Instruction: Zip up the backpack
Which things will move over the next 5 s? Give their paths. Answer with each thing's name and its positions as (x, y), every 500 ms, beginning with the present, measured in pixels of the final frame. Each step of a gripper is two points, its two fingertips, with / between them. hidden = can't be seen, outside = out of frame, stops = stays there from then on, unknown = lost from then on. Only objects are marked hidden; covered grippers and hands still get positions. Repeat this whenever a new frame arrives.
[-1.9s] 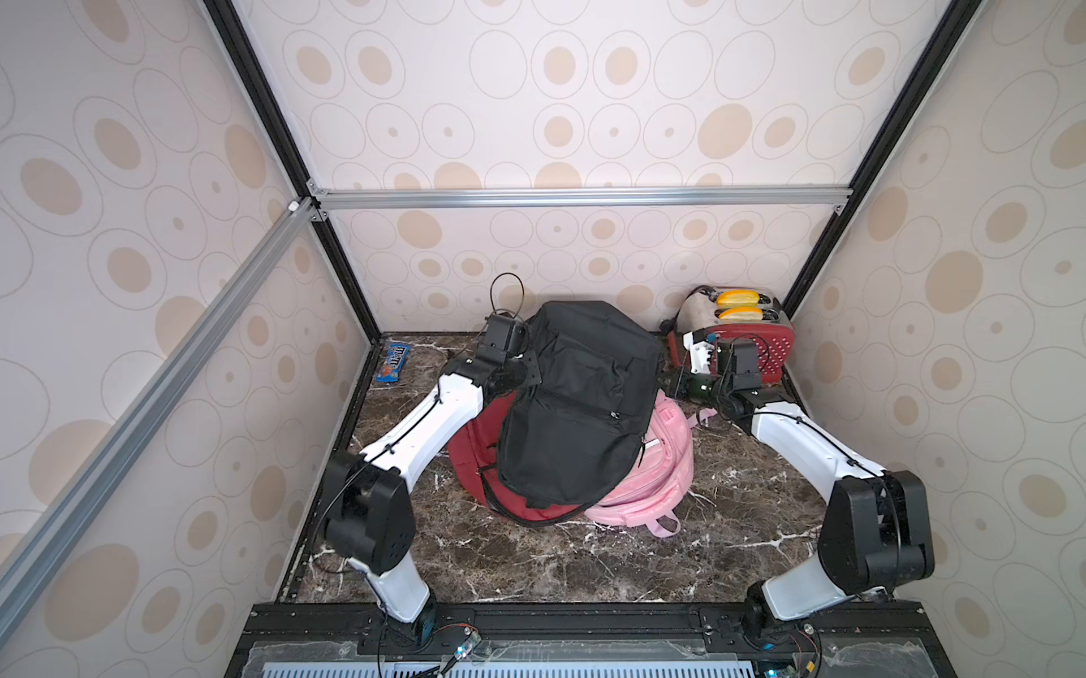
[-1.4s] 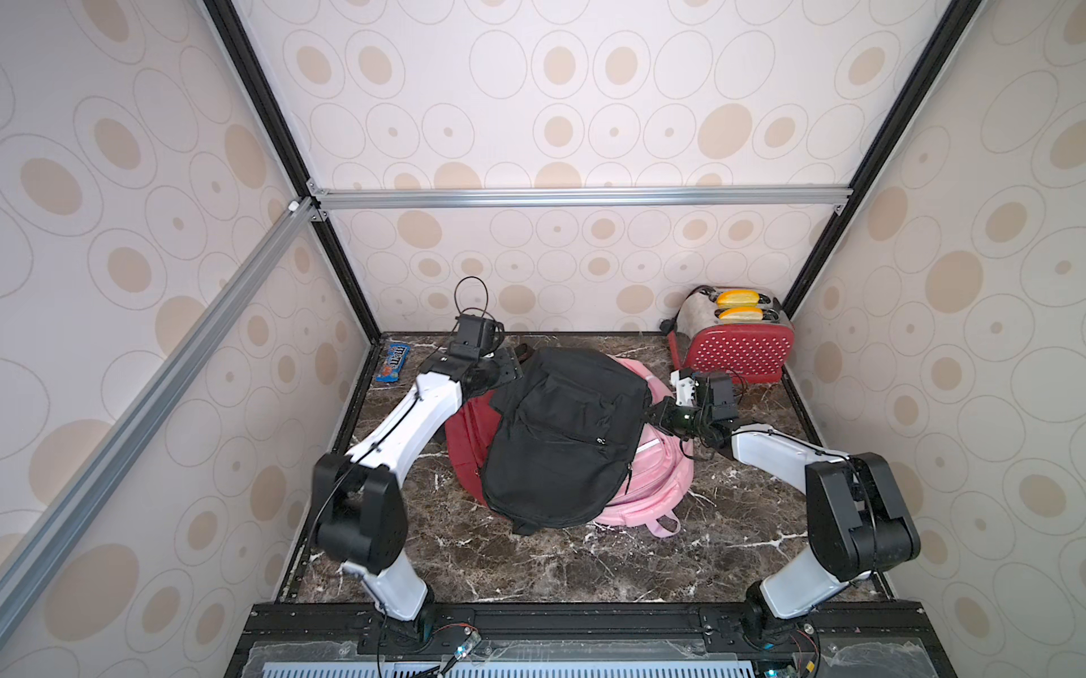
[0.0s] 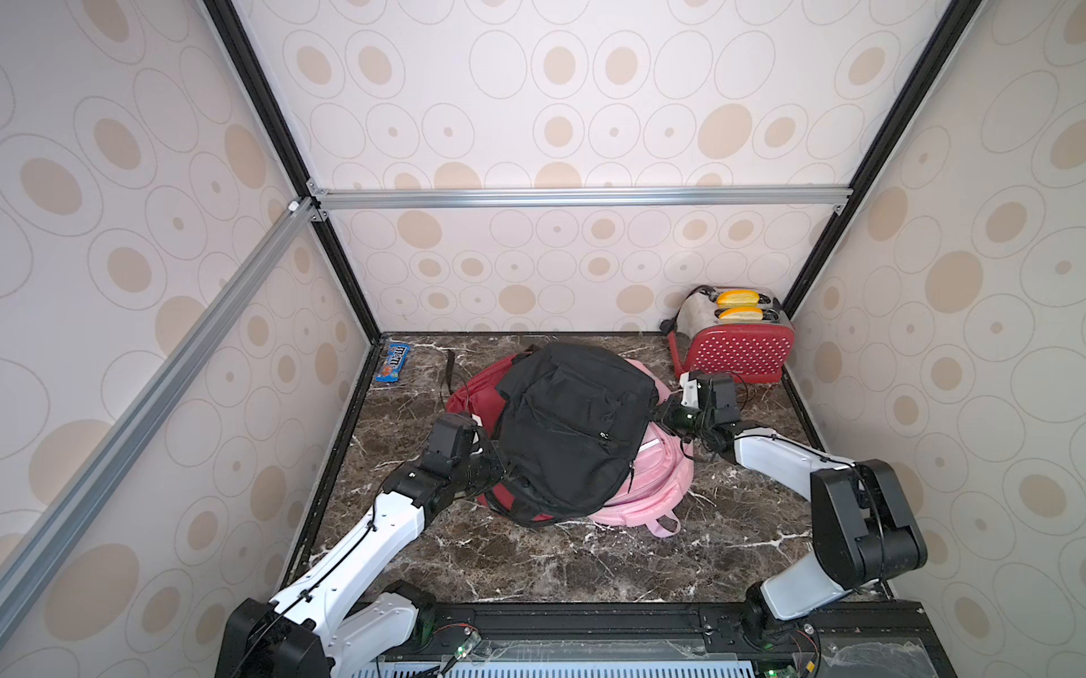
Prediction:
robot's left gripper: (515, 461)/(516, 460) (505, 447)/(506, 447) (506, 434)/(507, 433) (506, 433)/(507, 433) (506, 432)/(507, 432) (507, 435)/(507, 434) (508, 438)/(509, 437) (508, 438)/(509, 437) (505, 444)/(506, 444) (504, 450)/(504, 449) (487, 463)/(512, 444)
robot's right gripper: (647, 413)/(647, 413) (632, 405)/(650, 415) (644, 448)/(657, 447) (625, 490)/(642, 486) (617, 484)/(635, 480) (612, 475)/(626, 472) (620, 468)/(621, 468) (627, 477)/(627, 477) (622, 485)/(622, 485) (625, 497)/(625, 497) (620, 497)/(621, 497)

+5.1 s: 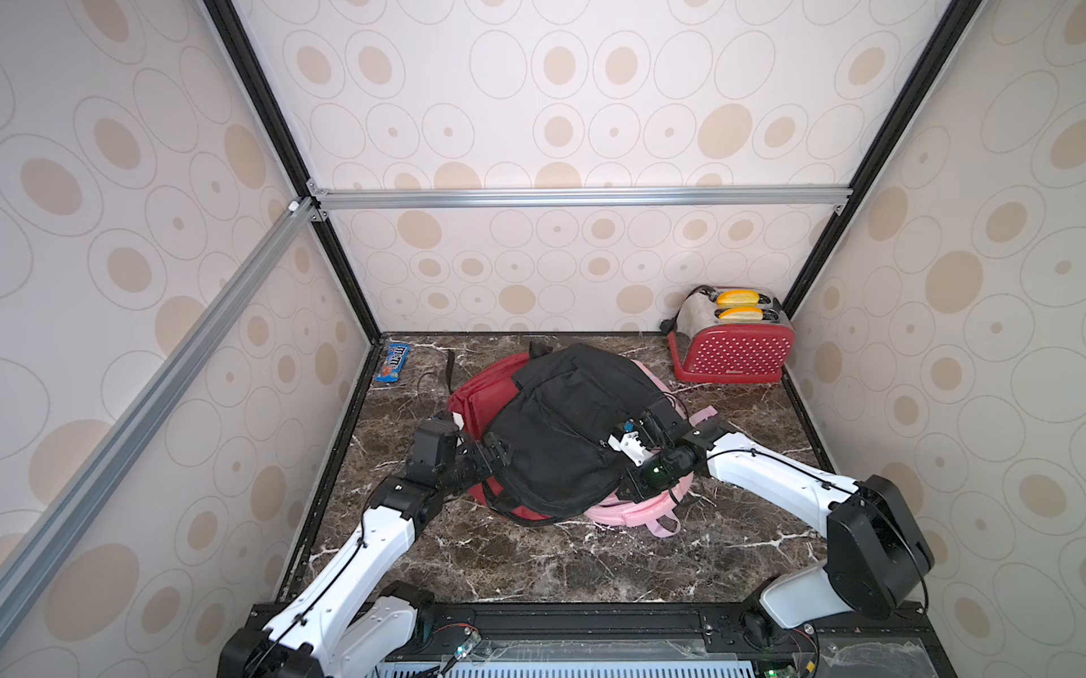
robot's left gripper: (484, 466)/(512, 444) (502, 487)/(524, 459) (520, 477)/(523, 471) (520, 473)/(521, 472) stops
robot's right gripper: (619, 496)/(620, 496) (619, 496)/(620, 496) (624, 499)/(624, 499) (635, 498)/(635, 498) (639, 493)/(644, 492) (640, 501)/(640, 501) (626, 501)/(626, 501) (619, 504)/(619, 504) (610, 506)/(610, 506) (600, 515)/(600, 515) (582, 522)/(582, 522)

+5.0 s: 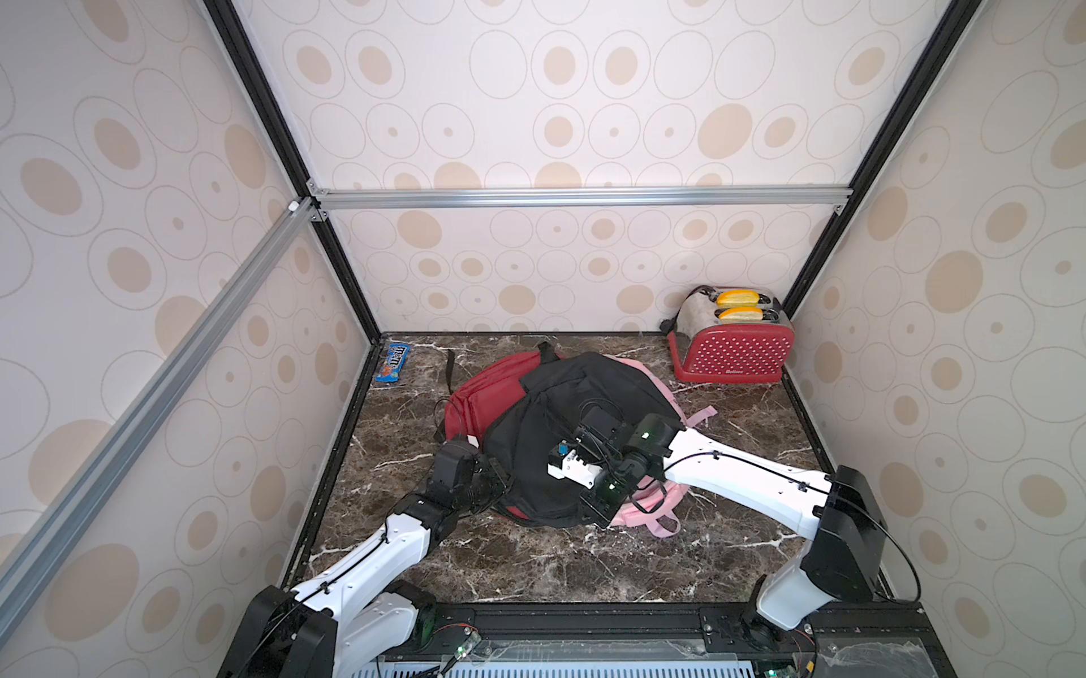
robot's left gripper: (513, 474)/(513, 473) (512, 474)/(513, 473) (512, 474)/(513, 473) (512, 474)/(513, 473) (511, 474)/(512, 473) (489, 471)/(515, 449) (489, 482)/(516, 459) (493, 491)/(518, 470) (501, 483)/(512, 474) (507, 477)/(508, 476) (507, 471)/(508, 470)
robot's right gripper: (581, 522)/(581, 522) (566, 525)/(566, 525) (553, 527)/(553, 527) (538, 528)/(538, 528) (528, 528)/(528, 528) (524, 529)/(524, 529) (543, 508)/(543, 508) (546, 500)/(546, 500) (547, 503)/(547, 503) (530, 519)/(530, 519) (514, 519)/(514, 519)

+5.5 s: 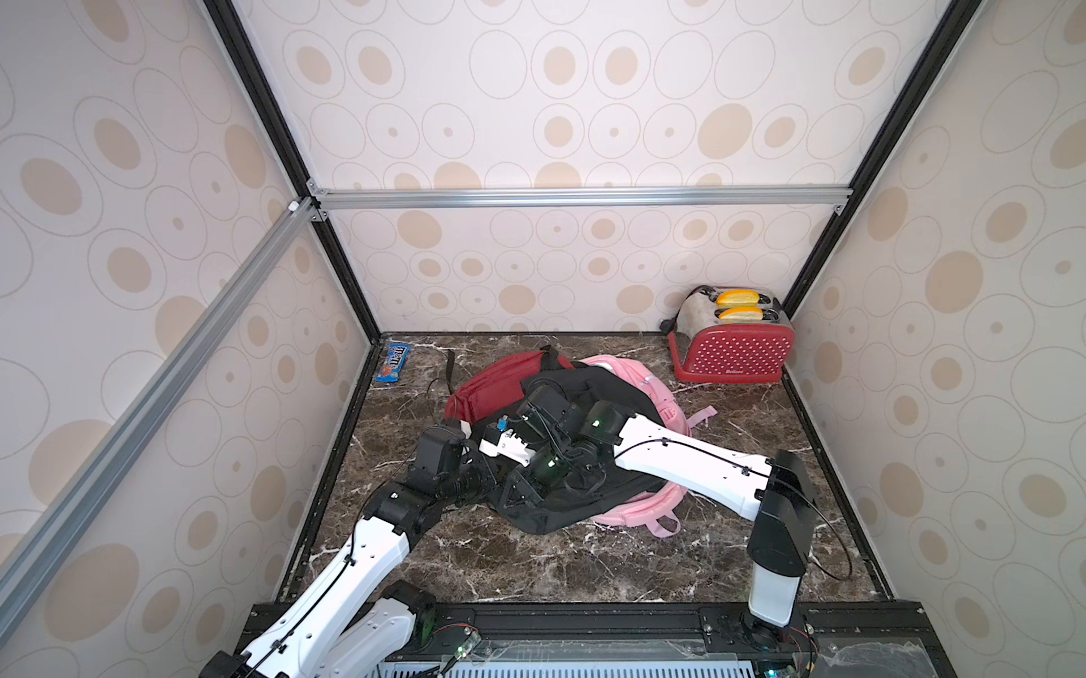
robot's left gripper: (506, 468)/(507, 468) (495, 475)/(519, 458) (496, 474)/(518, 459) (512, 465)/(512, 465) (512, 463)/(512, 463) (509, 462)/(510, 461) (494, 471)/(521, 454) (487, 462)/(518, 444) (474, 463)/(504, 441) (500, 461)/(515, 444) (510, 454)/(511, 453)
robot's right gripper: (500, 512)/(500, 512) (520, 522)/(520, 522) (543, 522)/(543, 522) (534, 511)/(534, 511) (509, 510)/(509, 510) (495, 504)/(495, 504) (506, 500)/(506, 500) (518, 483)/(518, 483) (529, 487)/(529, 487) stops

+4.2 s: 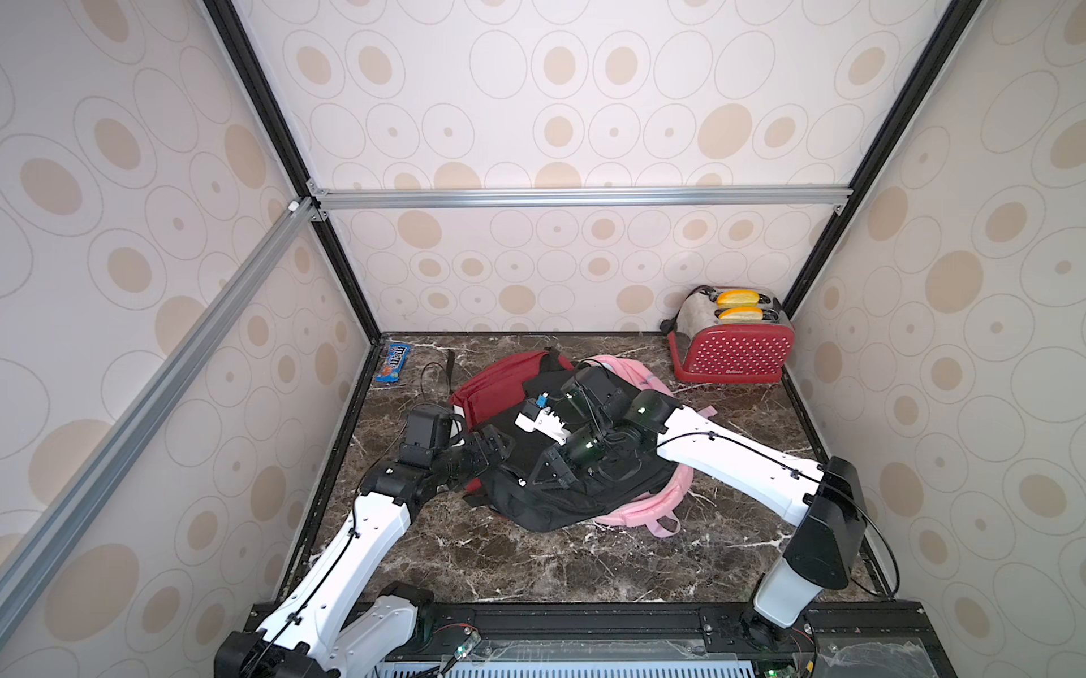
robot's left gripper: (485, 464)/(513, 441) (507, 458)/(513, 451) (510, 454)/(511, 453) (509, 452)/(510, 452) (507, 450)/(508, 450) (494, 459)/(513, 440) (495, 458)/(512, 443) (505, 447)/(506, 446) (505, 447)/(505, 446) (505, 446)/(505, 445) (484, 452)/(499, 438)
robot's right gripper: (530, 487)/(530, 487) (531, 487)/(531, 487) (524, 488)/(524, 488) (502, 491)/(502, 491) (485, 488)/(485, 488) (517, 493)/(517, 493) (526, 494)/(526, 494) (517, 490)/(517, 490) (494, 483)/(494, 483) (485, 485)/(485, 485) (513, 500)/(513, 500)

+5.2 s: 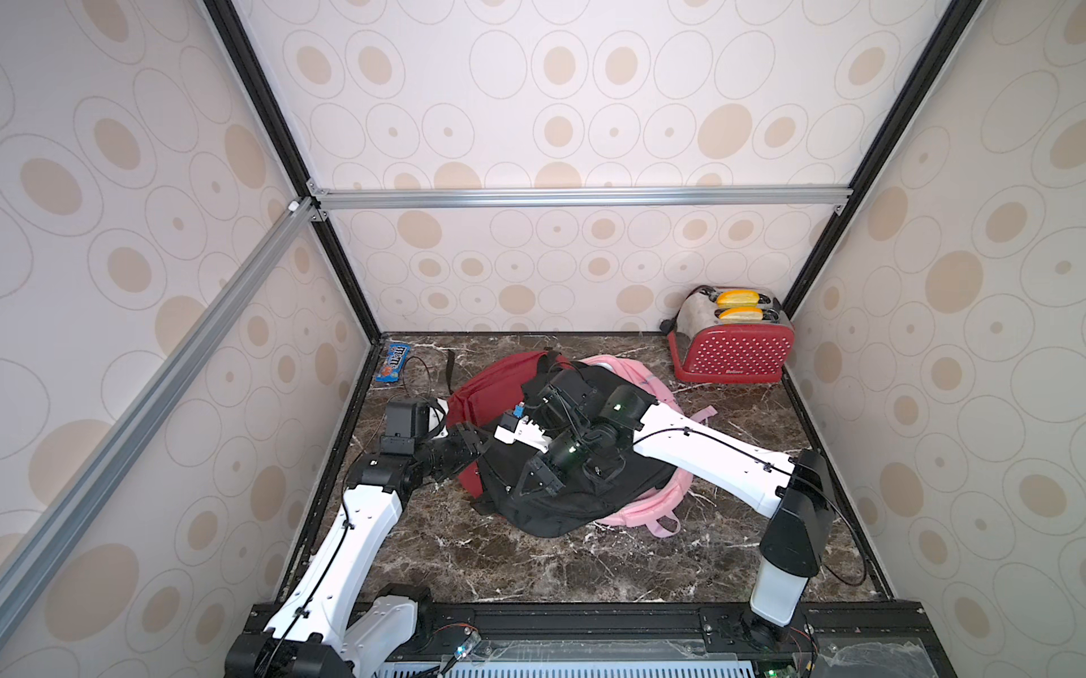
robot's left gripper: (478, 451)/(492, 436) (493, 438)/(493, 437) (494, 438)/(494, 437) (493, 439)/(493, 438) (493, 436)/(493, 436) (475, 449)/(492, 430) (469, 449)/(484, 433) (478, 466)/(493, 449) (492, 460)/(507, 445) (496, 469)/(510, 454) (506, 457)/(506, 457)
robot's right gripper: (517, 499)/(517, 499) (510, 493)/(510, 493) (486, 484)/(486, 484) (478, 469)/(478, 469) (486, 446)/(486, 446) (491, 438)/(491, 438) (501, 440)/(501, 440) (503, 428)/(503, 428) (503, 432)/(503, 432) (498, 445)/(498, 445) (499, 447)/(499, 447)

